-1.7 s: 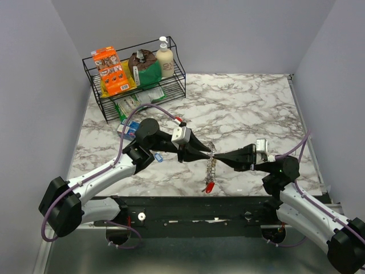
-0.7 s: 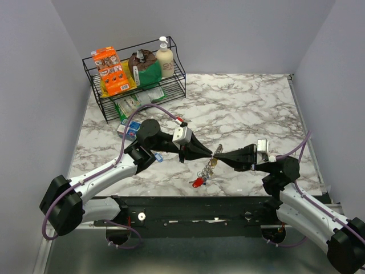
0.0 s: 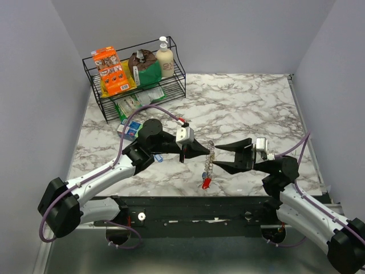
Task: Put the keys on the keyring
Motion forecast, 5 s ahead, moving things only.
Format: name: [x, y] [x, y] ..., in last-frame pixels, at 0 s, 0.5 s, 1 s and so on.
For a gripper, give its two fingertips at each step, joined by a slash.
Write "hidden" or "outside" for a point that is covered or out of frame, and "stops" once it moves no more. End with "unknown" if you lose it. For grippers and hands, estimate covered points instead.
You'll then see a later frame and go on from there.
large metal keyring with keys and red tag: [209, 162] [198, 149] [187, 136] [161, 129] [142, 126] [136, 132] [127, 136] [119, 140] stops
robot's left gripper: [210, 152]/[210, 152] [201, 148]/[201, 148] [184, 125]/[184, 125] [155, 110]/[155, 110] [135, 111]/[135, 111] [125, 114]/[125, 114] [112, 124]/[112, 124] [106, 125]/[106, 125] stops
robot's right gripper: [213, 161]/[215, 146] [218, 155]/[226, 135] [213, 148]/[224, 135] [210, 147]/[220, 136] [201, 144]/[211, 134] [176, 146]/[185, 137] [160, 148]/[168, 141] [153, 156]/[161, 150] [154, 154]/[160, 150] [154, 153]/[159, 150] [150, 155]/[155, 151]

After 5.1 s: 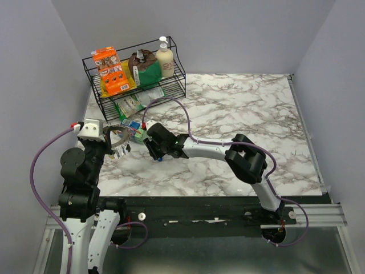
large metal keyring with keys and red tag: [119, 140] [122, 141] [121, 142] [121, 142] [123, 142] [134, 140] [150, 142] [163, 146] [177, 151] stops
key with blue tag: [158, 156] [155, 159] [157, 159] [157, 159] [165, 159] [185, 157] [201, 156] [205, 159] [205, 161] [211, 157] [209, 168]
robot's left gripper: [110, 126]/[110, 126] [110, 128]/[110, 128] [111, 128]/[111, 128] [111, 128]/[111, 128] [112, 128]/[112, 128] [124, 126]/[124, 126] [145, 129]/[145, 129] [169, 135]/[169, 135] [177, 139]/[177, 139] [174, 144]/[174, 144] [174, 143]/[174, 143]
robot's right gripper: [150, 155]/[155, 151] [151, 155]/[153, 153] [153, 154]/[154, 154] [154, 154]/[155, 153] [161, 154]/[161, 154] [181, 150]/[181, 150] [199, 149]/[199, 149] [203, 162]/[203, 162] [207, 160]/[207, 160] [209, 151]/[209, 151] [202, 162]/[206, 160]

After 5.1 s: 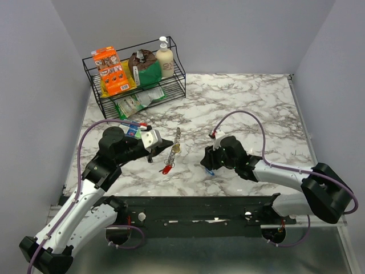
large metal keyring with keys and red tag: [174, 150] [176, 152] [177, 153] [173, 152] [175, 151] [177, 151] [176, 153] [177, 155] [176, 156] [179, 157] [179, 158]
key with blue tag: [209, 171] [209, 171] [209, 171] [208, 171] [207, 172] [204, 171] [206, 162] [205, 164] [204, 165] [199, 158] [189, 154]
robot's right gripper: [201, 162]/[207, 158] [199, 159]/[207, 155] [205, 158]/[211, 157] [204, 165]/[208, 165] [205, 167]/[207, 167] [206, 165]/[206, 165] [207, 158]/[207, 158] [206, 156]/[206, 156] [206, 161]/[206, 161] [200, 153]/[200, 153] [191, 149]/[191, 149]

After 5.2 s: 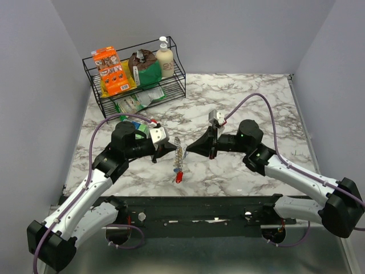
large metal keyring with keys and red tag: [179, 159] [179, 158] [180, 158] [180, 159] [180, 159] [179, 158] [180, 158] [181, 159] [184, 163] [183, 164] [186, 166]
key with blue tag: [185, 153] [182, 153] [182, 152] [183, 151] [184, 151] [183, 151] [183, 151] [184, 152] [186, 156] [187, 158] [189, 160]
robot's left gripper: [177, 148]/[177, 148] [177, 148]/[177, 148] [178, 148]/[178, 148] [178, 148]/[178, 148] [178, 148]/[178, 148] [178, 148]/[178, 148] [178, 149]/[178, 149] [180, 150]/[180, 150] [181, 151]/[181, 151] [183, 155]/[183, 155] [187, 156]/[187, 156]
robot's right gripper: [186, 148]/[186, 148] [180, 148]/[180, 148] [179, 149]/[179, 149] [180, 146]/[180, 146] [181, 145]/[181, 145] [181, 145]/[181, 145] [181, 145]/[181, 145] [182, 146]/[183, 145] [189, 154]/[195, 137] [195, 163]/[197, 143] [193, 167]/[191, 151]

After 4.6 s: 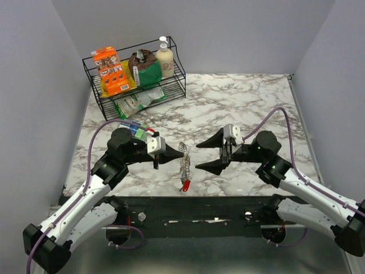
large metal keyring with keys and red tag: [185, 165] [186, 166] [187, 167] [189, 167] [190, 166] [192, 168] [193, 170] [193, 170] [193, 169] [193, 168] [196, 164]
key with blue tag: [188, 159] [189, 161] [190, 162] [191, 163] [193, 164] [194, 166] [196, 168] [196, 168] [196, 168] [195, 166] [198, 162]
robot's left gripper: [184, 155]/[184, 155] [187, 156]/[187, 156] [189, 158]/[189, 158] [189, 157]/[189, 157] [187, 145]/[187, 160] [190, 148]/[190, 163] [194, 156]/[194, 164] [193, 161]/[193, 162] [194, 161]/[194, 161] [194, 161]/[194, 161] [196, 154]/[196, 154]
robot's right gripper: [195, 165]/[196, 146] [193, 166]/[191, 151] [191, 162]/[190, 155] [190, 157]/[190, 157] [191, 157]/[191, 157] [192, 160]/[192, 160] [193, 162]/[193, 162] [194, 161]/[194, 161] [194, 161]/[194, 161] [195, 162]/[196, 148] [202, 153]/[205, 139]

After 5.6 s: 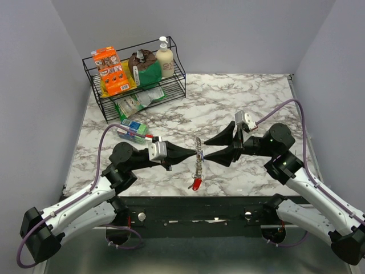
key with blue tag: [202, 157] [202, 157] [203, 158] [203, 159] [203, 160] [204, 161] [203, 162] stops
robot's right gripper: [204, 155]/[204, 142] [204, 155]/[203, 148] [202, 152]/[202, 152] [202, 152]/[202, 152] [201, 152]/[201, 152] [200, 153]/[200, 153] [205, 160]/[205, 142] [206, 163]/[205, 144] [205, 162]/[202, 148] [201, 161]/[199, 152] [199, 157]/[199, 157]

